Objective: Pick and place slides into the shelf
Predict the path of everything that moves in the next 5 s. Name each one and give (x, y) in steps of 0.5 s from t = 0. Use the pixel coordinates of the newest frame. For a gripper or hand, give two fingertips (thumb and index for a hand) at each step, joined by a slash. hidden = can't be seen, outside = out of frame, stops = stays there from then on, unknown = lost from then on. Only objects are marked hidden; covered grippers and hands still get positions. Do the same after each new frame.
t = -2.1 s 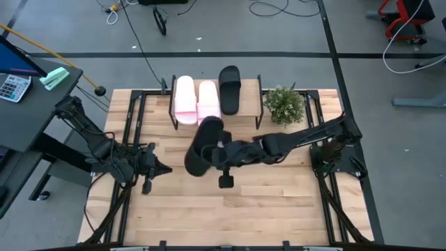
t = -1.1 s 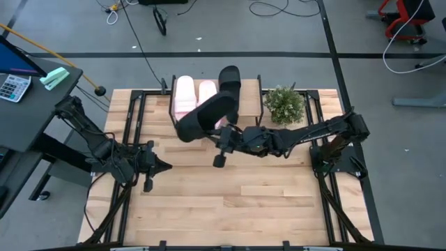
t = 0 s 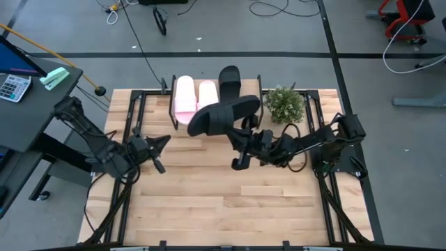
black slide sandal: (224, 116) (221, 114) (219, 113) (217, 112) (216, 111) (215, 110) (214, 111) (213, 112) (211, 112) (209, 101) (212, 94)
robot's left gripper: (171, 136)/(171, 136) (180, 142)/(180, 143) (182, 131)/(183, 134) (183, 128)/(185, 141) (183, 120)/(185, 134) (191, 120)/(193, 134) (194, 118)/(195, 126) (192, 117)/(193, 120) (191, 115)/(193, 118) (182, 97)/(183, 101) (195, 86)/(197, 90)
robot's right gripper: (227, 128)/(227, 128) (218, 128)/(218, 127) (220, 129)/(220, 129) (221, 125)/(221, 124) (219, 123)/(219, 122) (219, 123)/(219, 122) (218, 123)/(218, 122) (212, 128)/(213, 125) (209, 138)/(211, 128) (222, 148)/(223, 137) (227, 160)/(227, 150)

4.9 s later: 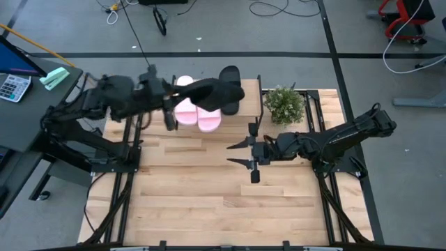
black slide sandal: (211, 93) (217, 97) (224, 101) (230, 105) (232, 117) (232, 123) (233, 128) (232, 130) stops
robot's left gripper: (190, 88)/(192, 92) (213, 77)/(214, 81) (216, 86)/(217, 89) (218, 88)/(218, 91) (223, 101)/(222, 102) (222, 101)/(222, 102) (223, 105)/(223, 106) (222, 107)/(222, 108) (222, 111)/(221, 112) stops
robot's right gripper: (227, 159)/(227, 149) (233, 159)/(233, 149) (244, 160)/(244, 151) (248, 160)/(248, 152) (248, 154)/(246, 151) (249, 157)/(247, 156) (244, 162)/(242, 161) (244, 168)/(241, 165) (246, 165)/(242, 163) (239, 161)/(234, 159) (236, 160)/(235, 159)

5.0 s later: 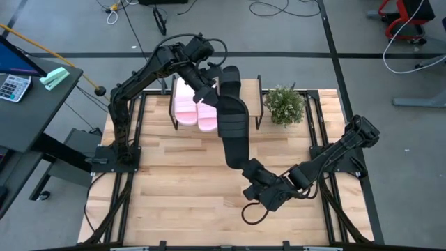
black slide sandal: (233, 132) (240, 126) (242, 111) (249, 86) (256, 79) (255, 77) (254, 77) (252, 77) (254, 76) (255, 77) (251, 80)
robot's left gripper: (224, 111)/(224, 112) (224, 98)/(223, 101) (204, 84)/(201, 89) (184, 109)/(181, 114) (185, 125)/(182, 129) (183, 142)/(180, 146) (183, 146)/(180, 150) (206, 134)/(206, 136) (203, 118)/(203, 119) (209, 118)/(209, 119) (211, 118)/(212, 118)
robot's right gripper: (236, 160)/(235, 159) (238, 156)/(237, 154) (236, 140)/(235, 138) (245, 110)/(245, 107) (251, 96)/(251, 92) (250, 91)/(249, 88) (250, 92)/(249, 88) (249, 92)/(249, 89) (251, 91)/(251, 87) (254, 91)/(253, 88) (249, 96)/(248, 93)

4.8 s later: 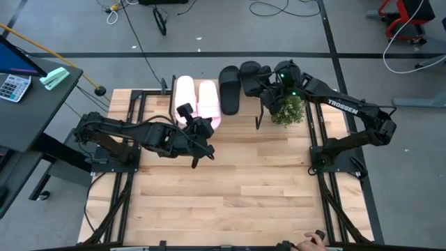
black slide sandal: (252, 79) (250, 81) (248, 83) (246, 84) (245, 86) (244, 89) (244, 91) (244, 94) stops
black slide sandal: (230, 90) (228, 91) (226, 93) (224, 94) stops
human hand: (293, 248)/(305, 235) (293, 248)/(303, 238) (293, 249)/(302, 241) (293, 250)/(300, 245) outside outside outside outside outside outside outside
robot's right gripper: (252, 94)/(251, 91) (246, 100)/(245, 97) (245, 99)/(244, 96) (244, 97)/(243, 94) (241, 99)/(240, 96) (240, 101)/(240, 97) (242, 106)/(242, 101) (246, 116)/(245, 108) (244, 113)/(243, 103) (242, 116)/(242, 115) (243, 116)/(243, 116)

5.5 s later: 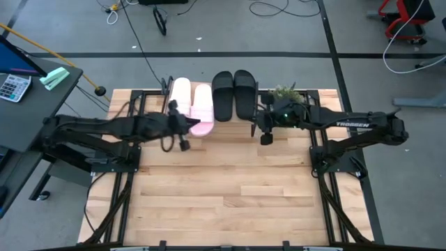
robot's left gripper: (202, 121)/(202, 121) (198, 134)/(198, 134) (196, 154)/(196, 155) (195, 155)/(195, 155) (194, 145)/(194, 145) (193, 136)/(192, 137) (191, 131)/(191, 131) (192, 120)/(192, 120) (192, 123)/(192, 123) (187, 127)/(187, 127) (175, 127)/(175, 127)
robot's right gripper: (246, 119)/(246, 119) (257, 135)/(257, 135) (262, 149)/(262, 149) (268, 142)/(268, 142) (275, 137)/(275, 137) (273, 138)/(273, 138) (273, 132)/(273, 132) (274, 128)/(274, 128) (273, 126)/(273, 126) (273, 129)/(273, 129) (275, 131)/(275, 131)

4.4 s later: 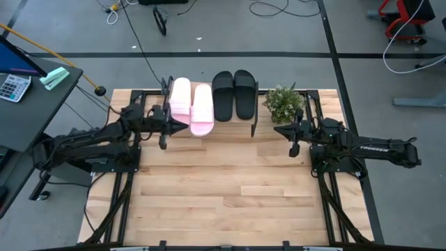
robot's left gripper: (189, 126)/(189, 126) (177, 128)/(177, 128) (176, 129)/(176, 129) (177, 137)/(177, 137) (177, 140)/(177, 140) (177, 139)/(177, 139) (177, 141)/(177, 141) (173, 141)/(173, 141) (168, 137)/(168, 137) (170, 139)/(170, 139) (170, 141)/(170, 141)
robot's right gripper: (273, 128)/(273, 128) (275, 132)/(275, 132) (275, 130)/(275, 130) (274, 134)/(274, 134) (279, 135)/(279, 135) (278, 140)/(278, 140) (277, 143)/(277, 143) stops

